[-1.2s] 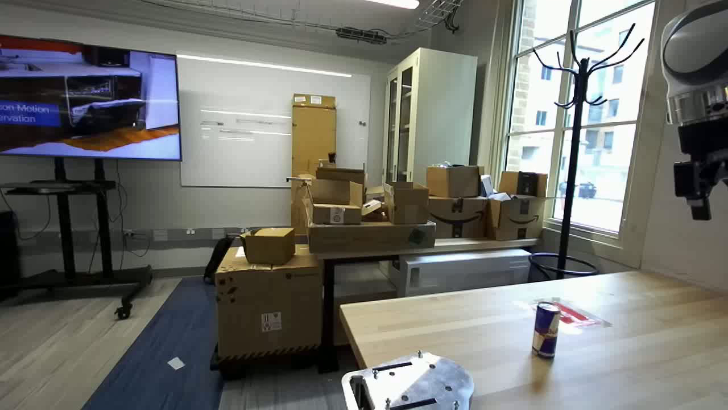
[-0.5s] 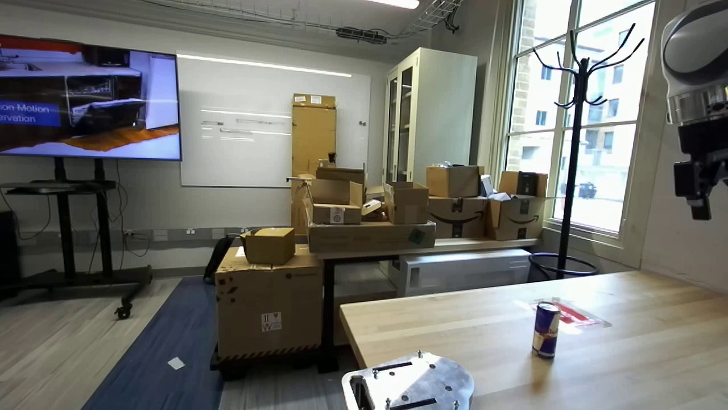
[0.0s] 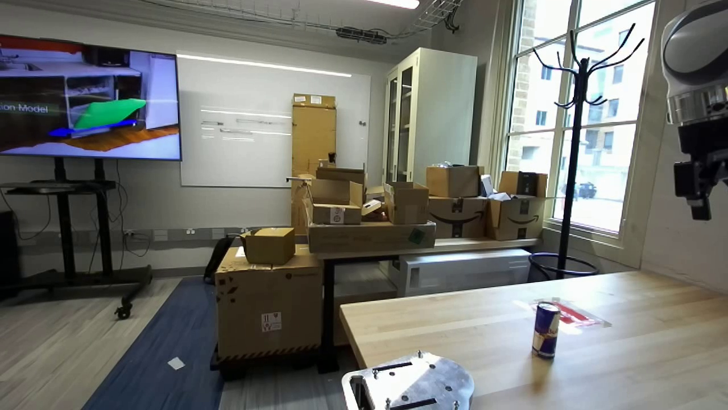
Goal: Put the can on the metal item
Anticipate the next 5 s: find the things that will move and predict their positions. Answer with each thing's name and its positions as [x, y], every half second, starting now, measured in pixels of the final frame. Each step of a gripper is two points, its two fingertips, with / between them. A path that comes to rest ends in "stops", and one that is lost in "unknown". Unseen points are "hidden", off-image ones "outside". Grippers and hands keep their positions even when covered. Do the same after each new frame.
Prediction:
Red Bull can: [546, 330] [546, 330] [546, 330] [546, 330] [546, 330] [546, 330] [546, 330] [546, 330] [546, 329] [541, 320] [508, 297]
gripper: outside/[705, 219] [707, 201]/[676, 217] [640, 219]/[615, 236] [584, 249]/[564, 266] [564, 282]/[541, 295] [559, 297]/[537, 310] [561, 309]/[539, 323] [561, 311]/[539, 324] [556, 317]/[541, 325] [555, 309]/[541, 317] [515, 279]/[504, 291]

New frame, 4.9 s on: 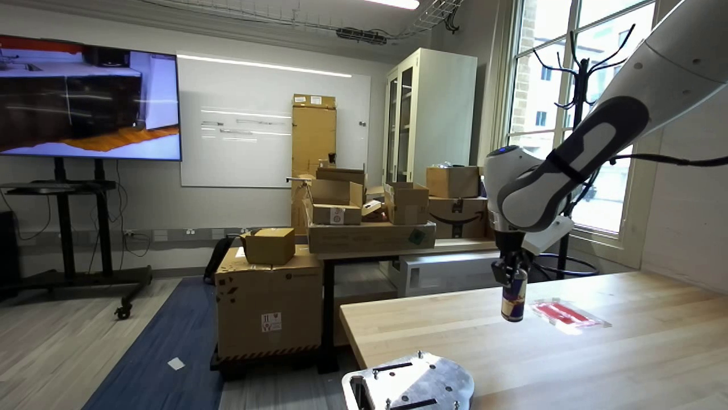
Red Bull can: [514, 295] [467, 311] [438, 329] [422, 344] [412, 353] stops
gripper: [522, 281]/[511, 292] [471, 291]/[463, 306] [441, 310]/[434, 329] [427, 323]/[421, 343] [416, 330]/[410, 351] [416, 328]/[409, 351] [424, 327]/[415, 359] [421, 294]/[410, 322] [467, 264]/[456, 290] [538, 281]/[522, 303] [575, 282]/[552, 300]

